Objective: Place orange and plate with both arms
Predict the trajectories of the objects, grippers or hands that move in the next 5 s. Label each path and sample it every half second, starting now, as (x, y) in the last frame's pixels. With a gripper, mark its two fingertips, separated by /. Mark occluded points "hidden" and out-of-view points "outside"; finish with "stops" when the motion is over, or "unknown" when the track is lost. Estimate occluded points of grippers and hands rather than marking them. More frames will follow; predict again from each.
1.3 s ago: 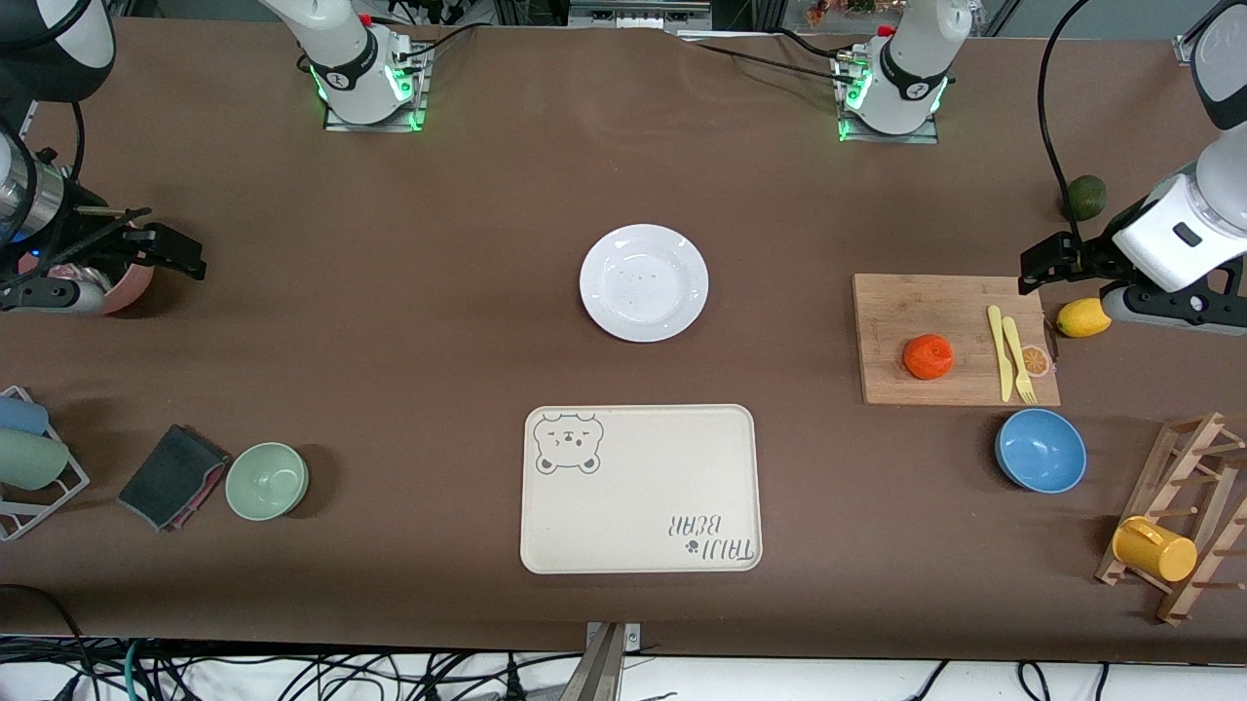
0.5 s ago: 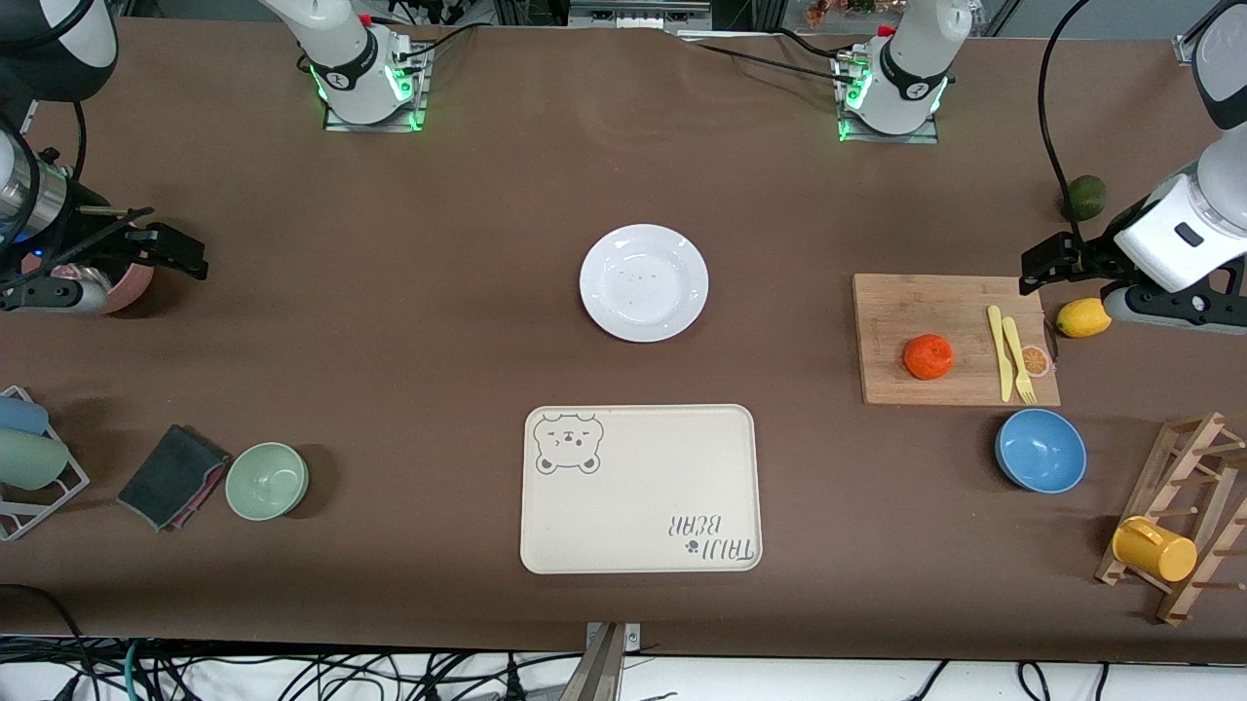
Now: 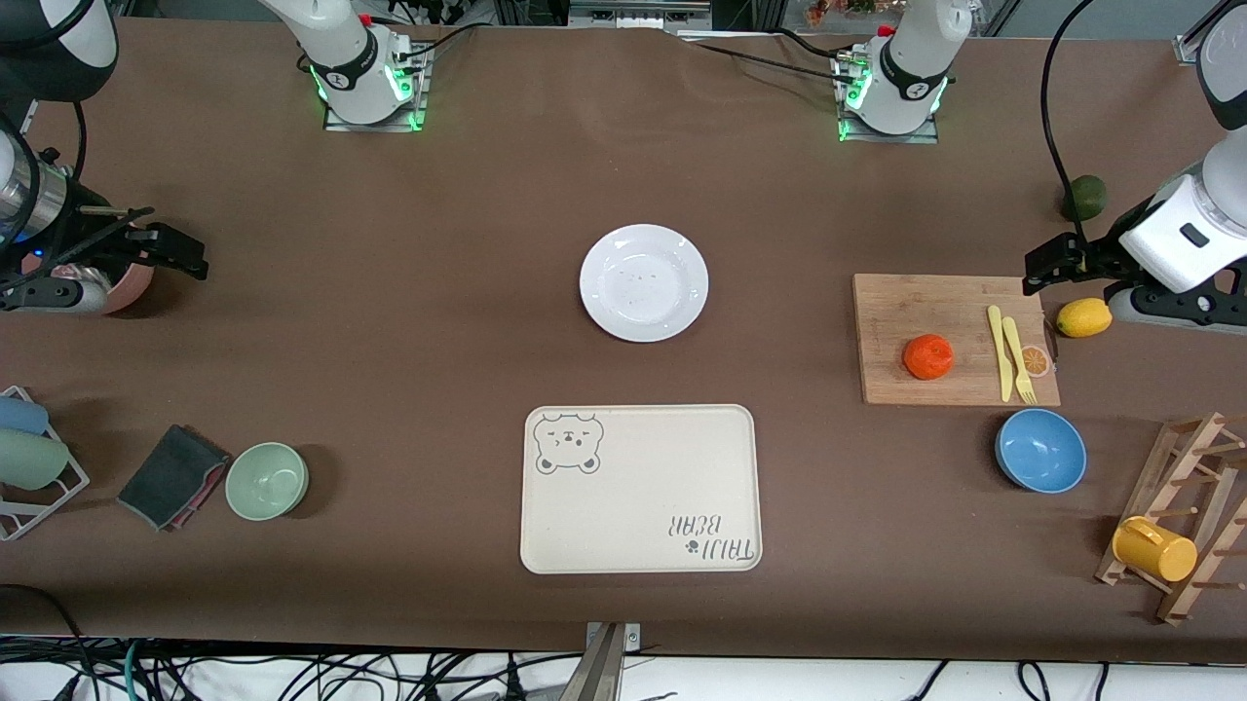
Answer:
orange: (928, 356) (928, 356) (928, 356) (928, 356) (928, 356) (928, 356) (928, 356) (929, 355) (920, 347) (876, 313) (832, 279)
robot's left gripper: (1028, 288)/(1103, 298) (1012, 296)/(1080, 306) (974, 341)/(1036, 348) (944, 351)/(1000, 355) (922, 353)/(974, 356) (915, 357)/(965, 359) (913, 357)/(963, 358) (911, 357)/(952, 357) (912, 350)/(953, 351) (898, 302)/(948, 308) (813, 266)/(863, 276)

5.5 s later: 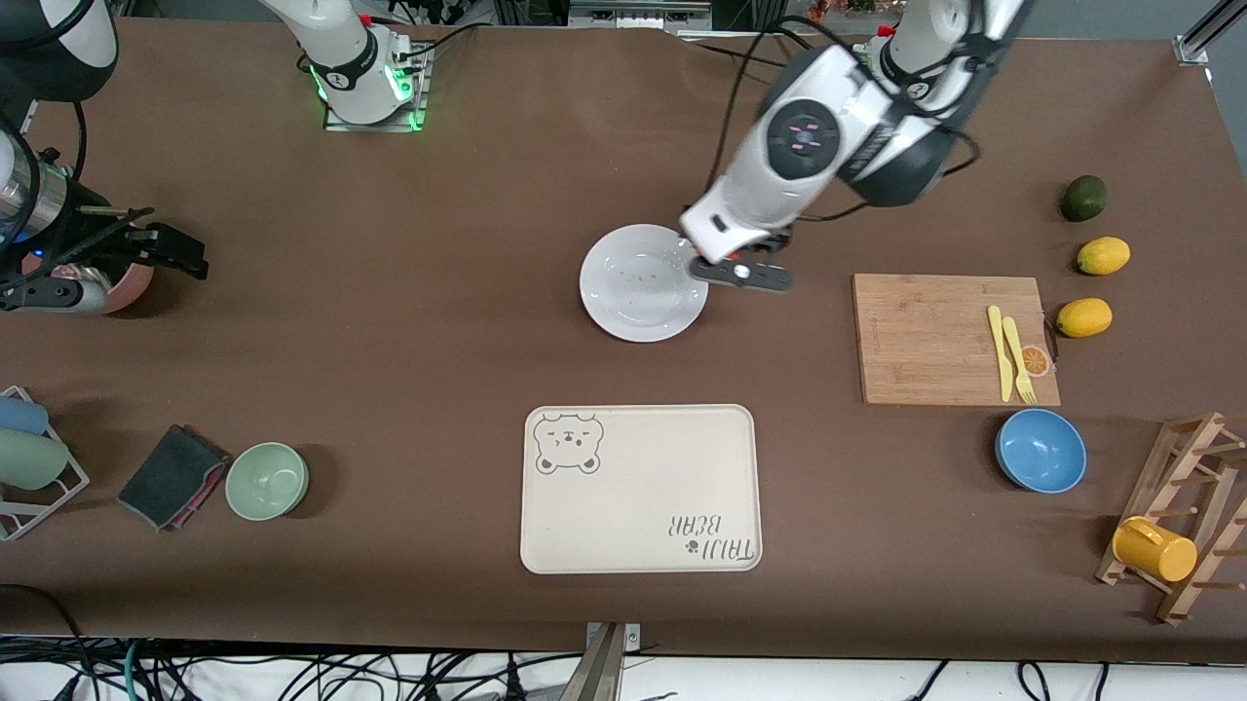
robot's left gripper: (697, 240)/(744, 249) (637, 250)/(679, 256) (627, 268)/(667, 272) (621, 273)/(664, 277) (646, 291)/(699, 293) (774, 281)/(839, 291) (915, 254)/(989, 260) (993, 260)/(1072, 263) (996, 269)/(1074, 271) (1039, 279)/(1116, 275) (1026, 279)/(1103, 276)
robot's right gripper: (128, 270)/(201, 272) (128, 270)/(201, 272) (128, 270)/(202, 272) (128, 270)/(202, 272) (128, 270)/(202, 272) (129, 270)/(202, 272) (129, 270)/(203, 272) (134, 271)/(207, 273) (274, 281)/(330, 274) (410, 287)/(454, 278) (496, 267)/(532, 256)

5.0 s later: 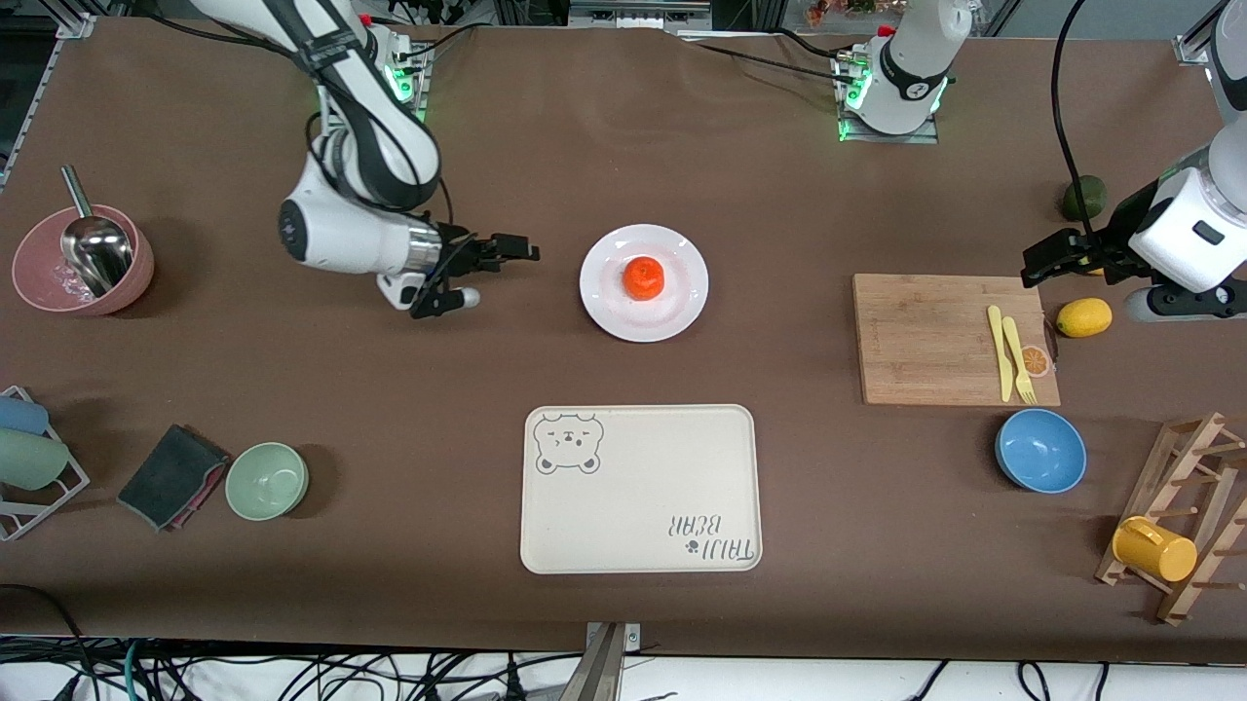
orange: (643, 278) (643, 278) (643, 278) (644, 278) (654, 280) (657, 286) (652, 297) (648, 319) (652, 396) (656, 465) (654, 487)
white plate: (643, 282) (643, 282) (643, 282) (646, 282) (655, 284) (657, 291) (652, 302) (648, 325) (652, 402) (656, 471) (654, 493)
robot's right gripper: (501, 265)/(537, 254) (547, 266)/(583, 258) (569, 275)/(600, 271) (581, 277)/(607, 272) (600, 275)/(602, 274) (603, 278)/(605, 277) (600, 288)/(601, 287) (593, 305)/(594, 304) (601, 360)/(602, 360) (605, 445)/(606, 445) (600, 458)/(601, 458)

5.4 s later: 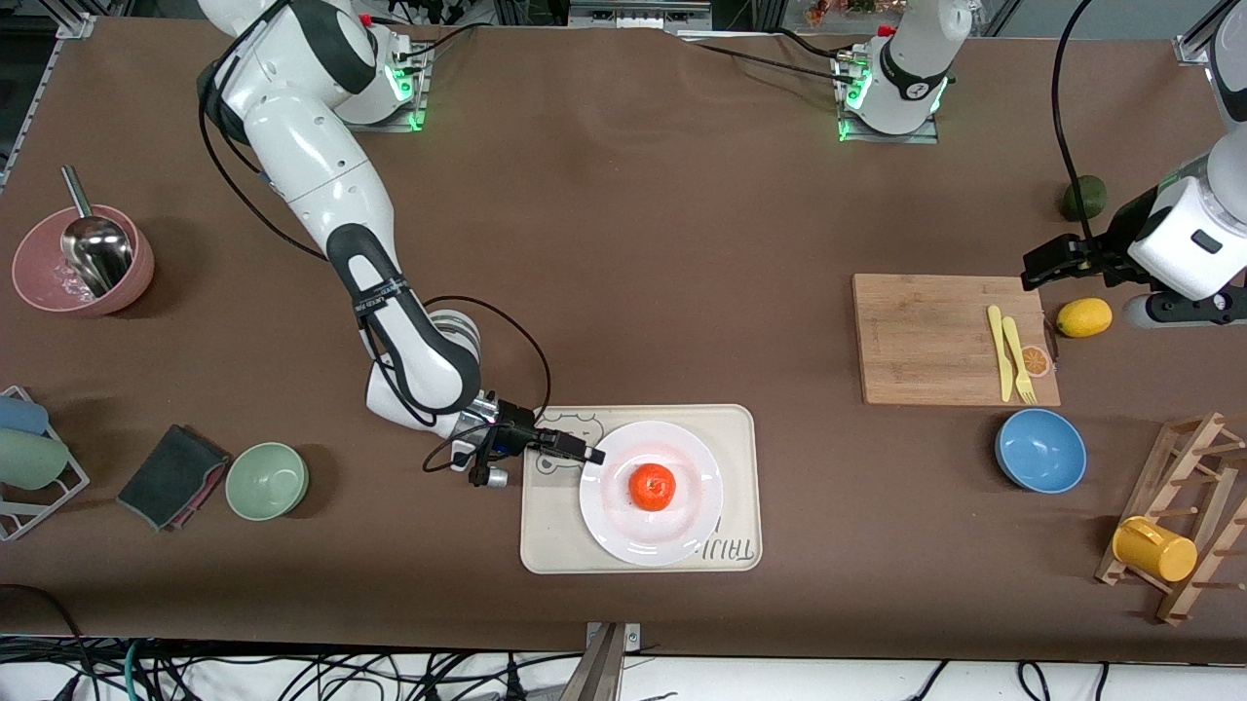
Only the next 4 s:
robot's right gripper: (593, 457)/(603, 457) (579, 464)/(600, 461) (556, 459)/(583, 444) (482, 436)/(519, 414) (393, 398)/(442, 380) (288, 344)/(354, 332) (227, 272)/(294, 267) (129, 225)/(202, 226) (125, 237)/(198, 238)

